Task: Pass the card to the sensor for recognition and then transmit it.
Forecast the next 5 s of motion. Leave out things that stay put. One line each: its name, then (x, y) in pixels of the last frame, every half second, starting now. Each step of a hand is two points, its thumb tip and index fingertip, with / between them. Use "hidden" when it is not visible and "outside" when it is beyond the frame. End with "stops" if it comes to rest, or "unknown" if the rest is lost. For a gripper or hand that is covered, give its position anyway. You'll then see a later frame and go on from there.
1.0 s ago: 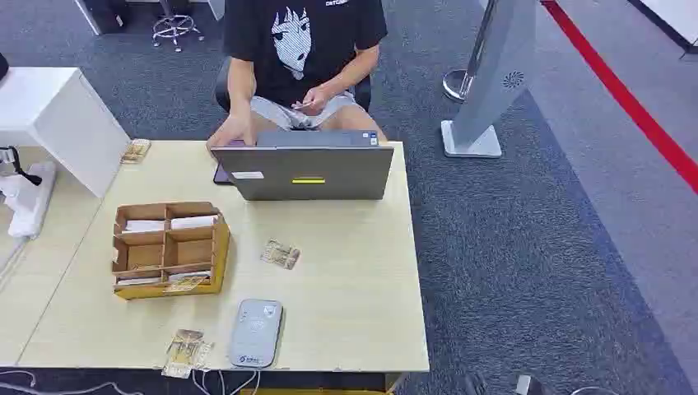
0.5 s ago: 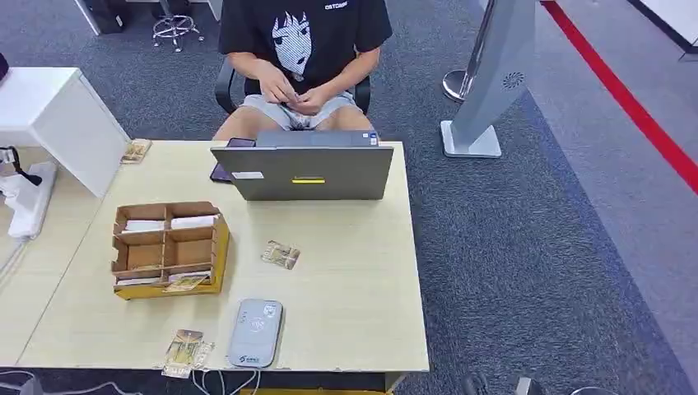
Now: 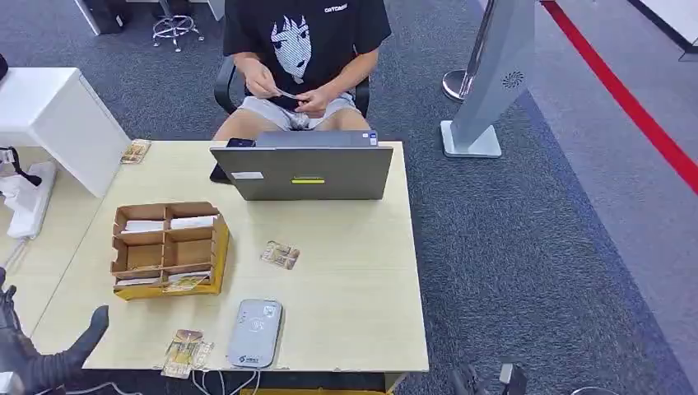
white card: (288, 95) (169, 146) (159, 236) hidden (184, 211) (205, 252) (226, 292) (245, 324) (255, 325) (245, 325) (213, 287)
left robot hand: (104, 309)/(13, 287) (150, 268)/(88, 207) (170, 240)/(147, 176) (177, 212)/(182, 199) (187, 220)/(195, 212) (206, 259)/(215, 248) (226, 297)/(236, 285) (245, 327)/(255, 314) (255, 329)/(265, 316) (244, 328)/(253, 315) (211, 292)/(220, 280)
right robot hand: (455, 373)/(469, 367) (438, 367)/(454, 356) (431, 372)/(442, 348) (429, 368)/(437, 342) (429, 367)/(438, 339) (429, 369)/(441, 342) stops
human hand on the left: (277, 91)/(273, 96) (171, 142)/(178, 148) (160, 224)/(152, 224) (174, 199)/(166, 200) (169, 195)/(160, 200) (201, 167)/(195, 173) (233, 138)/(230, 146) (258, 115)/(258, 124) (257, 114)/(257, 125) (250, 112)/(248, 122) (203, 125)/(195, 135)
human hand on the right: (298, 97)/(296, 109) (306, 117)/(304, 124) (352, 89)/(360, 103) (348, 91)/(358, 104) (349, 89)/(359, 104) (346, 89)/(354, 103) (343, 89)/(349, 103) stops

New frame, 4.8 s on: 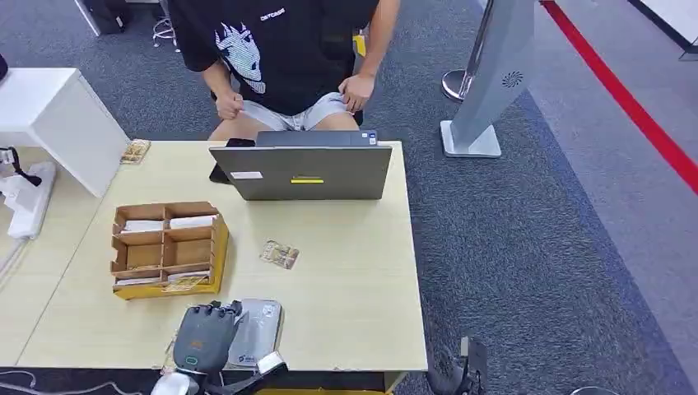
white card: (230, 318) (187, 240) (171, 206) (168, 176) (177, 161) (177, 161) (177, 161) hidden (177, 161) stops
gold patterned card: (185, 284) (187, 296) (187, 313) (188, 323) stops
gold patterned card: (136, 150) (136, 150) (136, 150) (136, 150) (135, 149) (147, 177) (178, 251) (184, 282) hidden hidden hidden
left robot hand: (228, 321)/(237, 308) (185, 250)/(194, 238) (176, 225)/(189, 206) (173, 223)/(183, 196) (171, 256)/(176, 222) (155, 278)/(163, 242) (132, 289)/(141, 248) (137, 283)/(144, 245) (144, 276)/(152, 239) (143, 264)/(150, 236) (142, 252)/(148, 234)
right robot hand: (429, 372)/(444, 347) (425, 370)/(440, 340) stops
human hand on the left: (241, 106)/(236, 115) (146, 154)/(133, 166) (150, 168)/(141, 179) (151, 163)/(143, 171) (146, 142)/(137, 144) (152, 167)/(143, 172) (182, 237)/(174, 244) (189, 282)/(178, 291) (188, 98)/(182, 101) (214, 100)/(210, 105) (241, 102)/(238, 108)

